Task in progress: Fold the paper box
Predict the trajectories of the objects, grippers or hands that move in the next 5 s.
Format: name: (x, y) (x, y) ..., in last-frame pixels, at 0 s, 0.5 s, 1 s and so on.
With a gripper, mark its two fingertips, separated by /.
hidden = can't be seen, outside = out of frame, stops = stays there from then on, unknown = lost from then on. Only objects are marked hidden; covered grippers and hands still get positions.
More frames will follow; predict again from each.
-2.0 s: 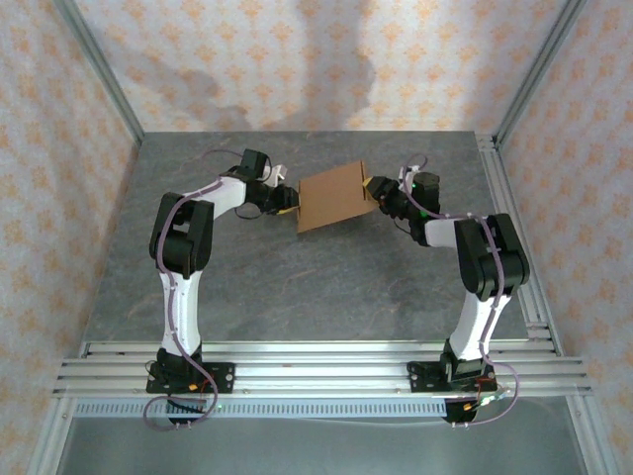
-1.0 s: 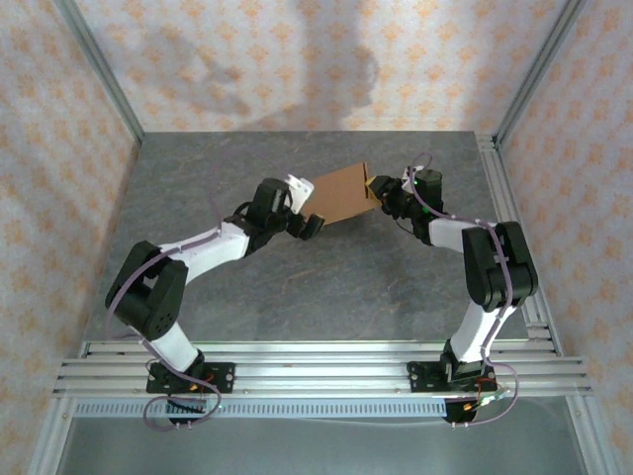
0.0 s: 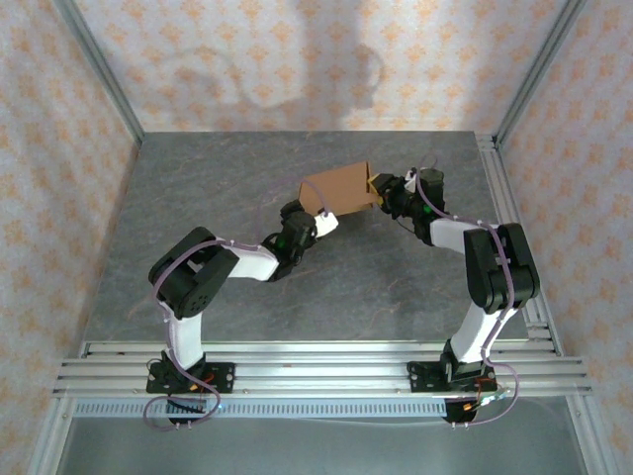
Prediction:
brown cardboard box: (337, 191) (337, 191) (333, 195) (332, 202) (331, 209) (327, 216) (321, 228) (318, 236) stops
robot's left gripper: (300, 204)/(312, 223) (303, 206)/(310, 217) (301, 210)/(306, 220) (301, 213)/(306, 223) (299, 220)/(303, 230) (294, 228)/(299, 238) (284, 239)/(288, 249) stops
robot's right gripper: (370, 182)/(373, 191) (371, 182)/(373, 191) (375, 173)/(381, 190) (387, 171)/(405, 180) (387, 179)/(409, 173) (379, 194)/(398, 179) (370, 204)/(384, 187) (363, 213)/(374, 198) (359, 208)/(365, 199) (360, 214)/(363, 209) (360, 212)/(360, 211)

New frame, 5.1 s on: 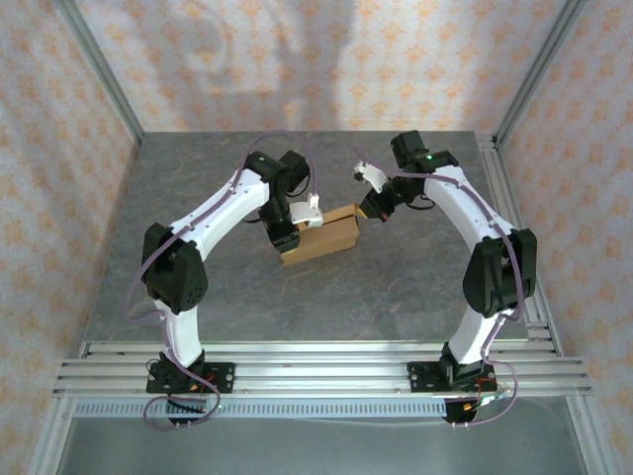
brown cardboard box: (318, 237) (319, 237) (320, 235) (320, 231) (320, 229) (320, 227) (319, 222) (319, 217) (319, 209) (316, 197) (311, 193)
robot's left gripper: (285, 241)/(289, 249) (286, 241)/(289, 249) (287, 239)/(291, 247) (289, 236)/(293, 244) (291, 233)/(295, 240) (291, 231)/(295, 238) (290, 224)/(299, 236) (287, 209)/(307, 234) (276, 190)/(303, 212) (249, 179)/(282, 191) (249, 188)/(276, 195)
robot's right gripper: (360, 212)/(360, 211) (361, 209)/(361, 209) (362, 208)/(362, 208) (358, 200)/(358, 200) (360, 198)/(360, 198) (359, 196)/(359, 196) (359, 194)/(359, 194) (359, 190)/(359, 190) (360, 190)/(360, 190) (357, 188)/(357, 188) (354, 186)/(354, 185)

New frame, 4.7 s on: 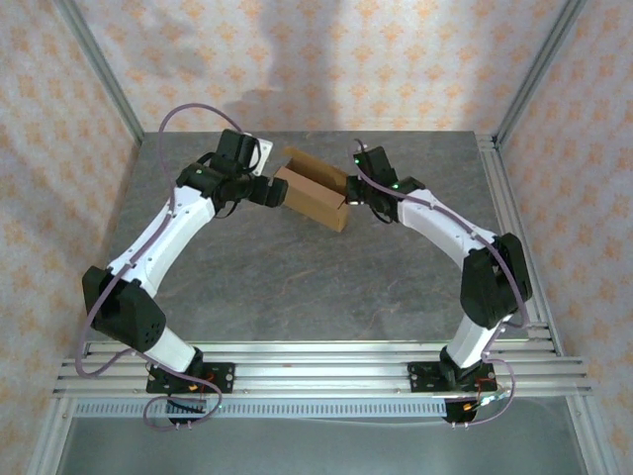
brown cardboard box: (315, 192) (308, 193) (301, 194) (300, 192) (300, 191) (301, 190) (304, 197) (307, 206) stops
robot's left gripper: (245, 178)/(279, 189) (253, 196)/(278, 203) (262, 196)/(286, 200) (268, 196)/(291, 198) (272, 196)/(294, 197) (272, 200)/(295, 201) (270, 201)/(295, 205) (268, 204)/(297, 210) (262, 213)/(289, 207) (275, 211)/(289, 207) (276, 211)/(289, 207)
robot's right gripper: (357, 186)/(357, 186) (351, 187)/(351, 187) (333, 196)/(333, 196) (327, 201)/(327, 201) (327, 201)/(327, 201) (330, 200)/(330, 200) (337, 207)/(338, 207) (343, 200)/(368, 209) (329, 194)/(354, 204) (322, 199)/(345, 209) (329, 207)/(353, 218)

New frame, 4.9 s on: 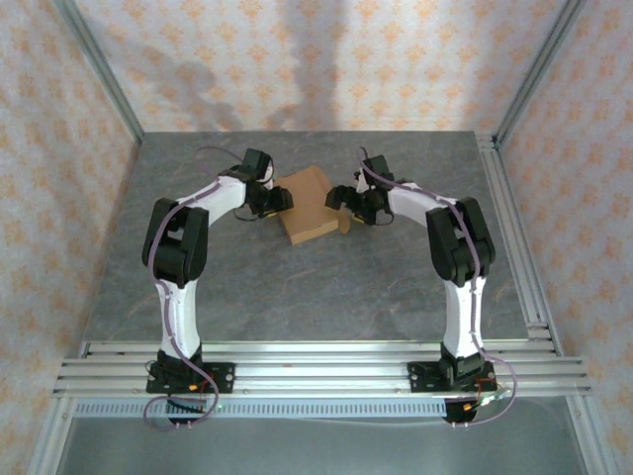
robot's right gripper: (328, 206)/(352, 216) (331, 204)/(351, 217) (327, 205)/(346, 218) (334, 213)/(350, 228) (331, 208)/(348, 224) (334, 214)/(349, 229) (330, 212)/(344, 226) (330, 207)/(344, 222) (340, 208)/(346, 216) (343, 211)/(343, 211) (338, 212)/(338, 212)

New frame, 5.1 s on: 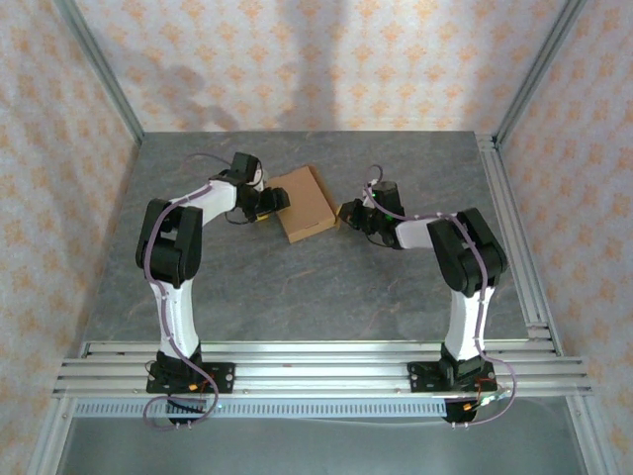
brown cardboard box: (304, 204) (301, 203) (300, 204) (299, 209) (297, 212) (293, 216) (291, 218) (292, 217) stops
robot's left gripper: (268, 214)/(286, 206) (266, 220)/(290, 209) (270, 224)/(289, 213) (278, 231)/(291, 222) (280, 232)/(294, 223) (278, 222)/(291, 213) (268, 226)/(284, 215) (270, 216)/(283, 202) (277, 209)/(285, 201) stops
robot's right gripper: (338, 212)/(338, 212) (340, 211)/(341, 211) (332, 204)/(332, 204) (327, 209)/(327, 209) (317, 220)/(317, 220) (316, 215)/(316, 215) (312, 225)/(312, 225) (312, 226)/(312, 225) (305, 230)/(311, 220) (295, 215)/(320, 196) (296, 220)/(312, 209)

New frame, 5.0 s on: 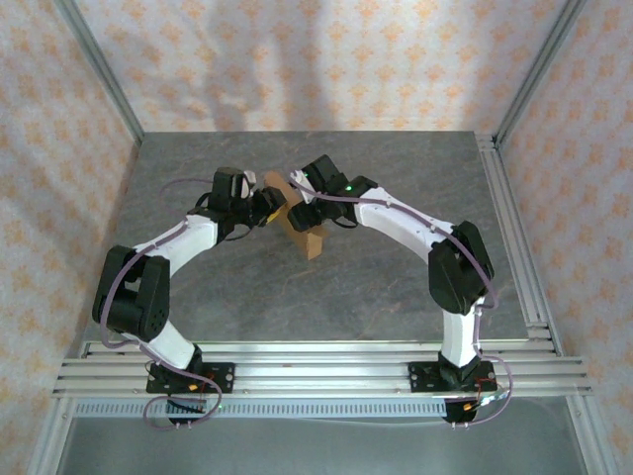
brown cardboard box: (295, 215) (295, 219) (301, 226) (306, 232) (312, 240) (315, 245) stops
robot's left gripper: (277, 209)/(285, 201) (269, 217)/(283, 205) (230, 184)/(264, 181) (249, 183)/(268, 213) (270, 203)/(276, 233) (281, 218)/(283, 242) (285, 229)/(285, 243) stops
robot's right gripper: (295, 220)/(312, 209) (302, 221)/(313, 211) (314, 224)/(319, 213) (324, 228)/(327, 216) (332, 236)/(334, 224) (335, 239)/(336, 227) (337, 243)/(338, 229) (339, 242)/(346, 217) (355, 235)/(360, 223) (362, 229)/(362, 228) (360, 224)/(360, 224)

